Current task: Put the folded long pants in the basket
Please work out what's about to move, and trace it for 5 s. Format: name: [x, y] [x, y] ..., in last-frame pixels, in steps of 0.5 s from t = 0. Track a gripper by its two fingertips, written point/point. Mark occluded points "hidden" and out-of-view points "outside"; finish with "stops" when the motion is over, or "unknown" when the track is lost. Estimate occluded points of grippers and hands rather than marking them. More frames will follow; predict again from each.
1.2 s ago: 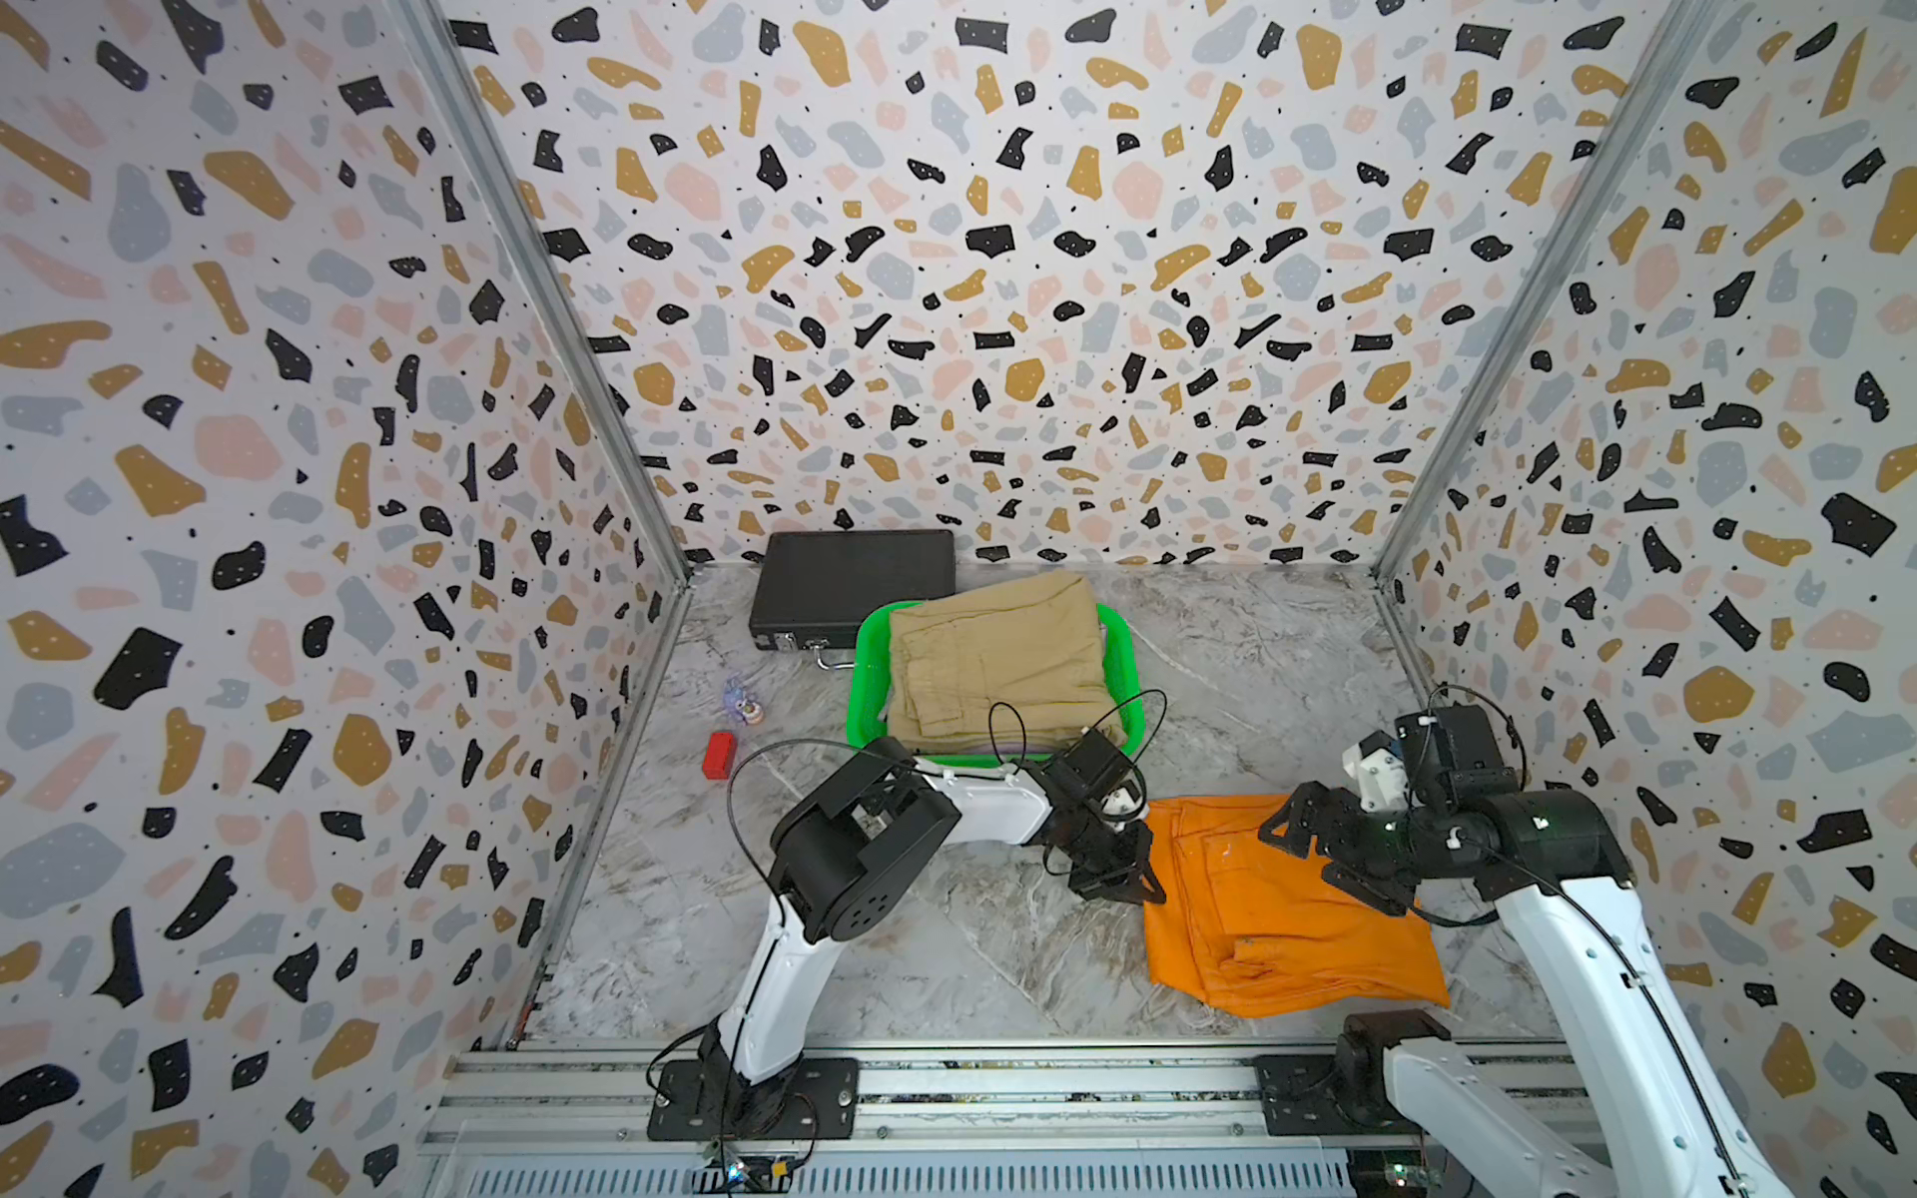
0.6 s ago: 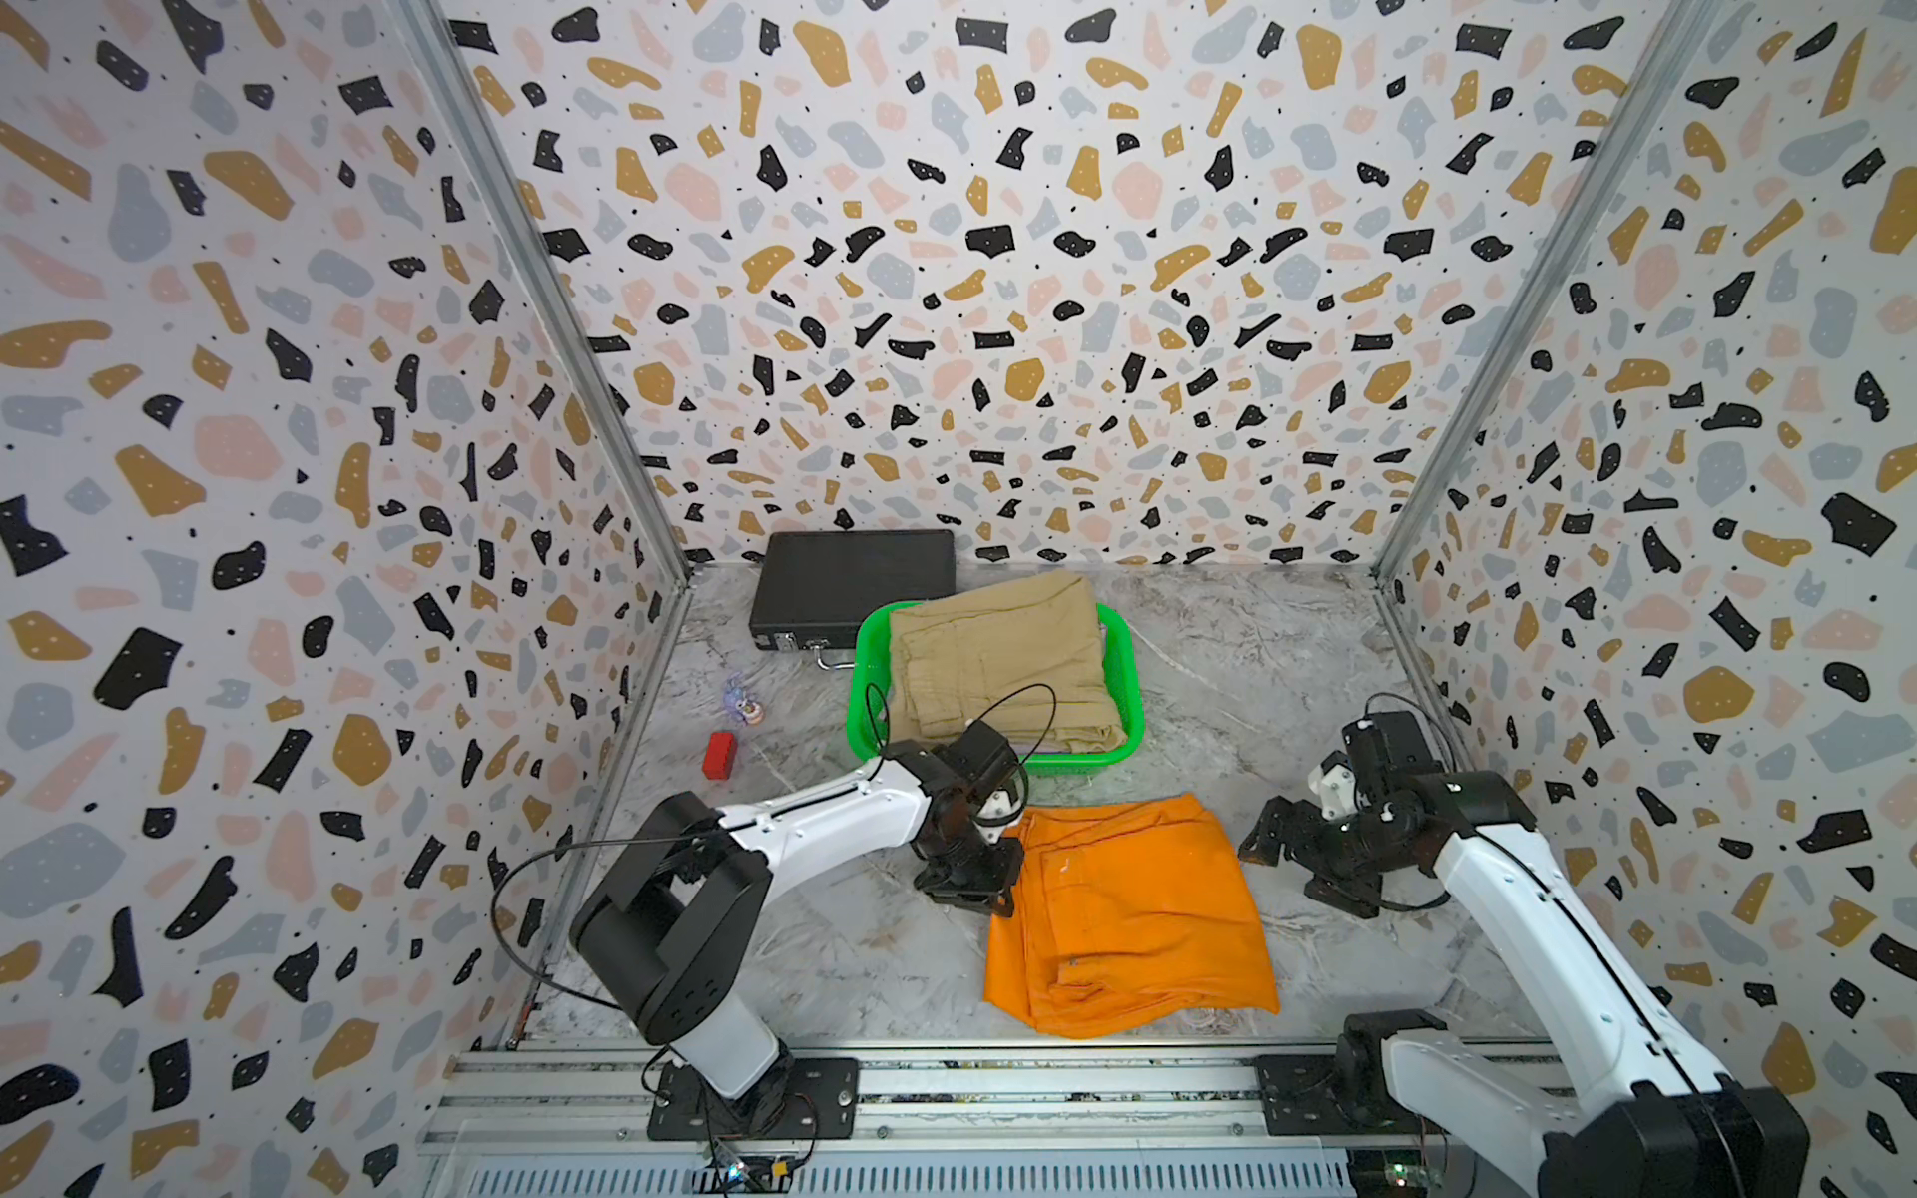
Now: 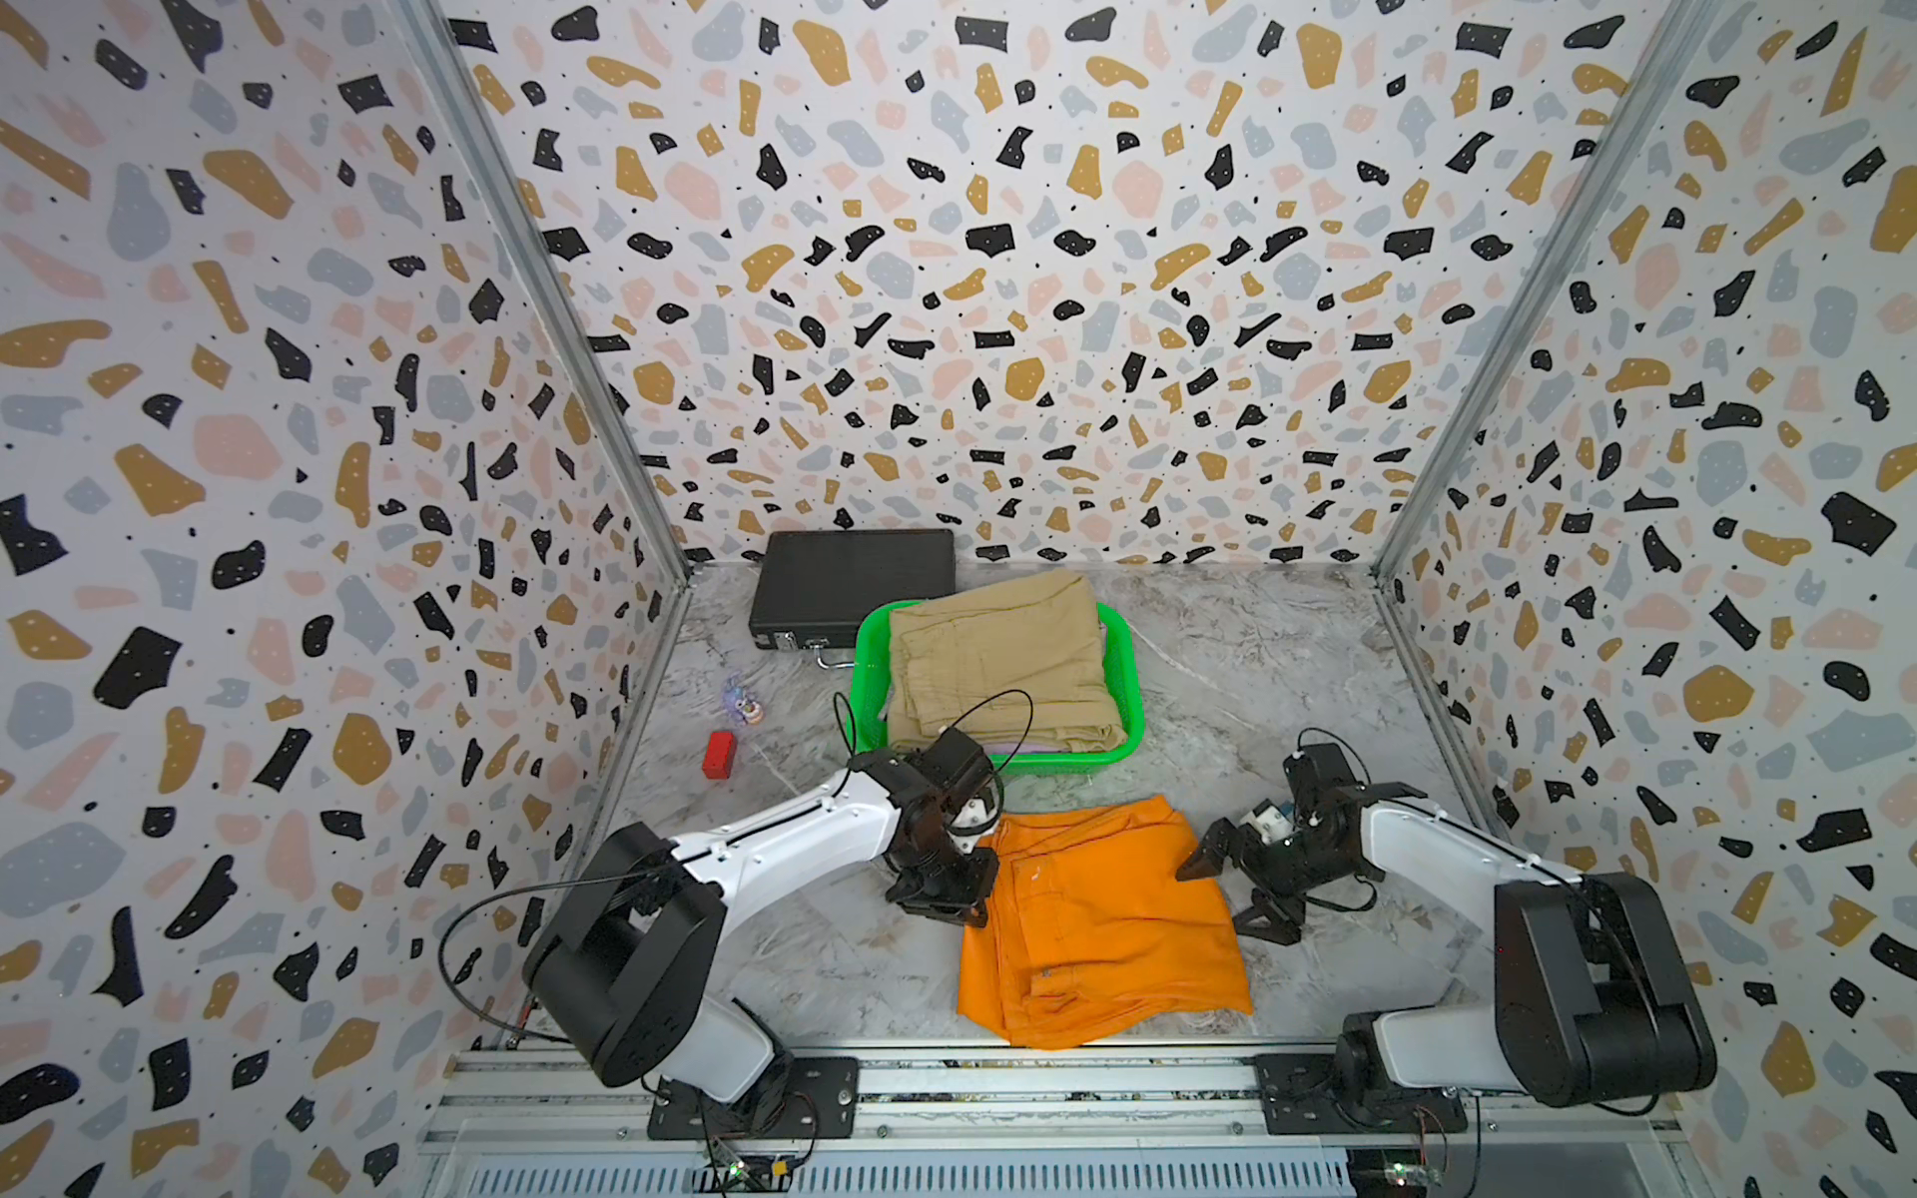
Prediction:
orange folded long pants: [1099, 919] [1081, 916] [1093, 893] [1082, 786] [1048, 698] [1004, 672] stops
robot's left gripper: [987, 919]/[989, 919] [981, 923]/[982, 923] [992, 894]/[995, 894] [991, 774]/[993, 774] [960, 689]/[962, 688] [921, 649]/[922, 648] [890, 669]/[892, 668] [875, 604]/[904, 584] [955, 717]/[975, 698] [943, 673]/[970, 651] [769, 652]/[854, 652]
robot's right gripper: [1178, 878]/[1230, 929] [1168, 900]/[1176, 909] [1176, 863]/[1181, 866] [1168, 746]/[1174, 749] [1135, 645]/[1140, 648] [1073, 641]/[1077, 644] [1072, 669]/[1078, 671] [1078, 612]/[1105, 620] [1041, 728]/[1060, 734] [1042, 695]/[1082, 706] [1194, 699]/[1278, 681]

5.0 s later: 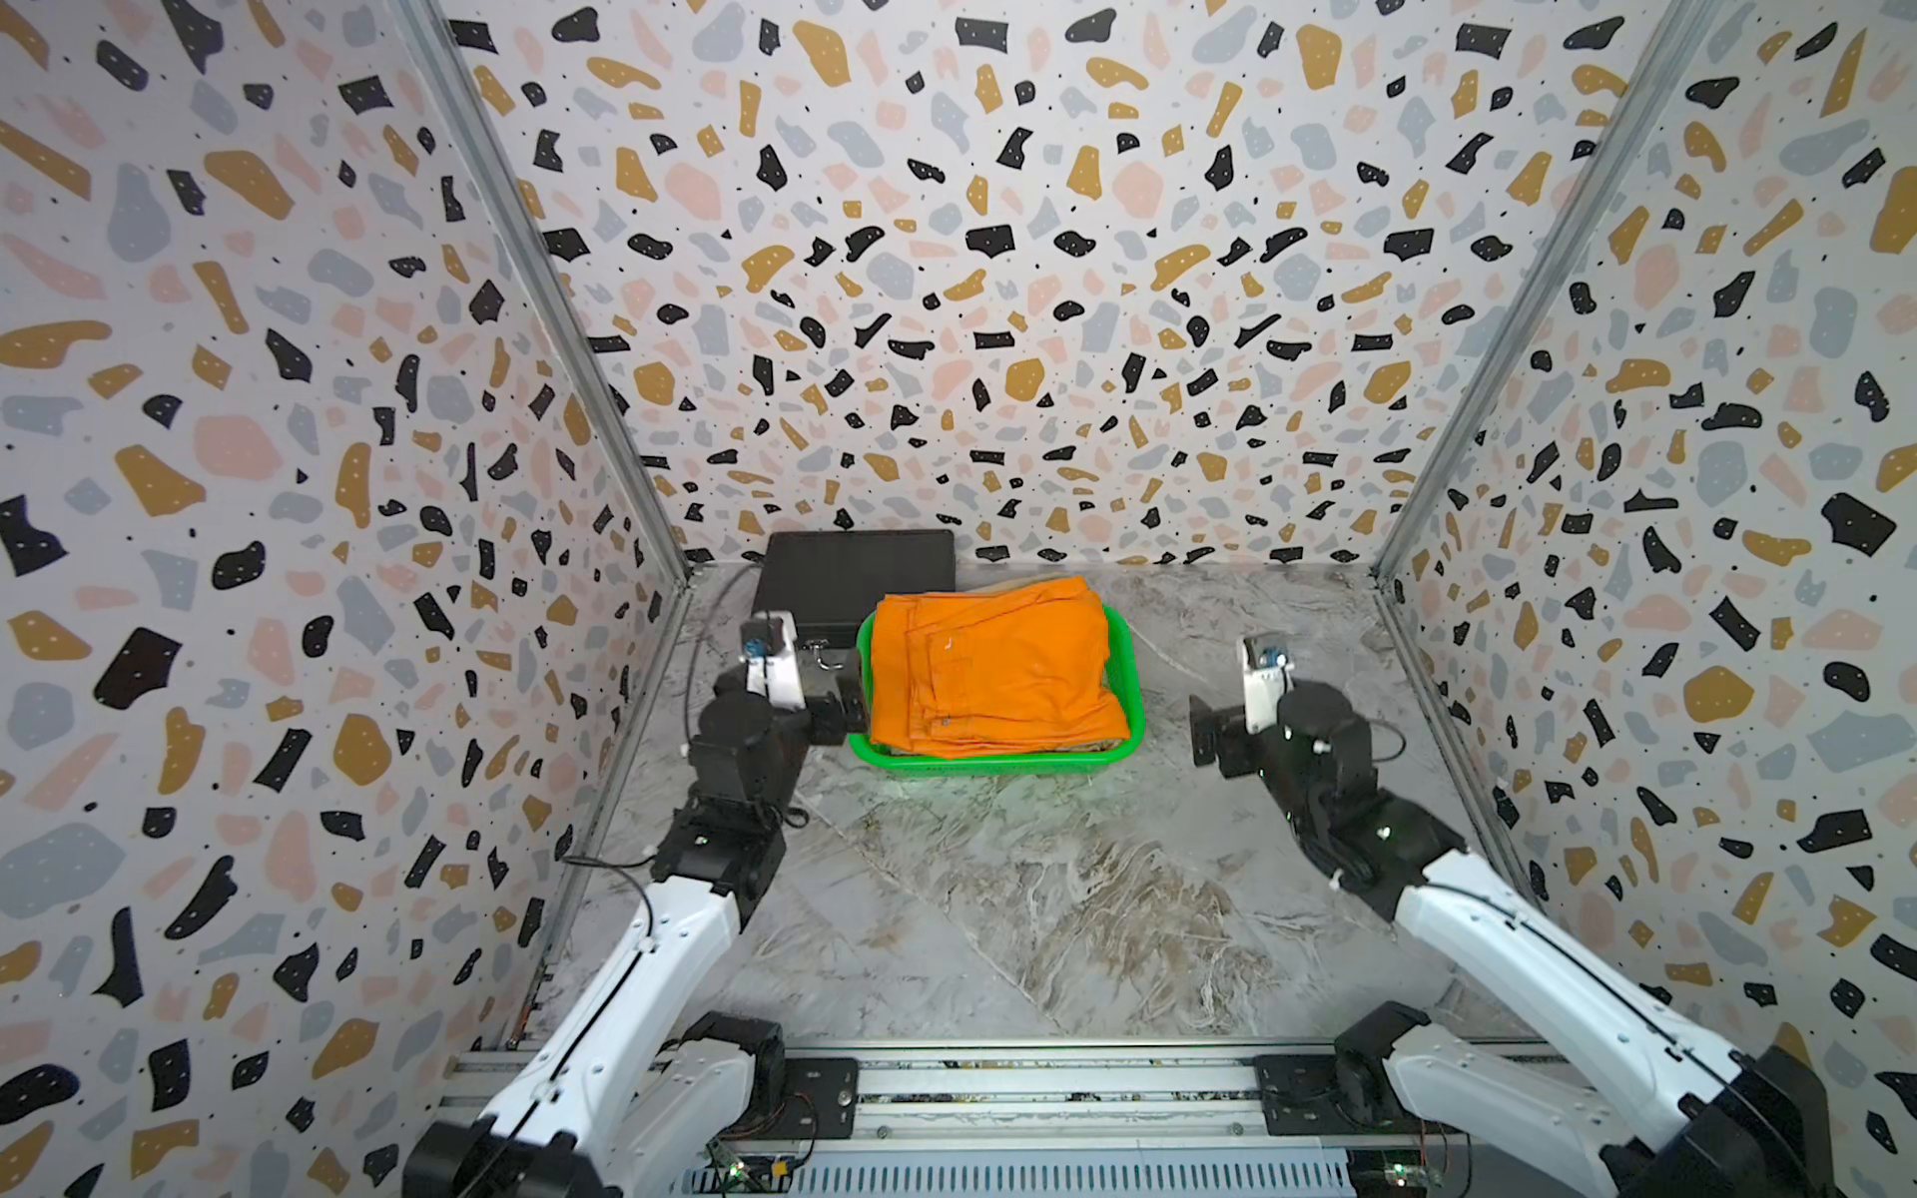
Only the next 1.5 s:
robot's left gripper: [769, 653]/[854, 653] [720, 742]/[800, 723] [729, 754]/[806, 737] [760, 747]/[836, 741]
robot's right gripper: [1194, 700]/[1279, 682] [1258, 782]/[1341, 773] [1262, 752]/[1339, 749] [1293, 734]/[1372, 742]

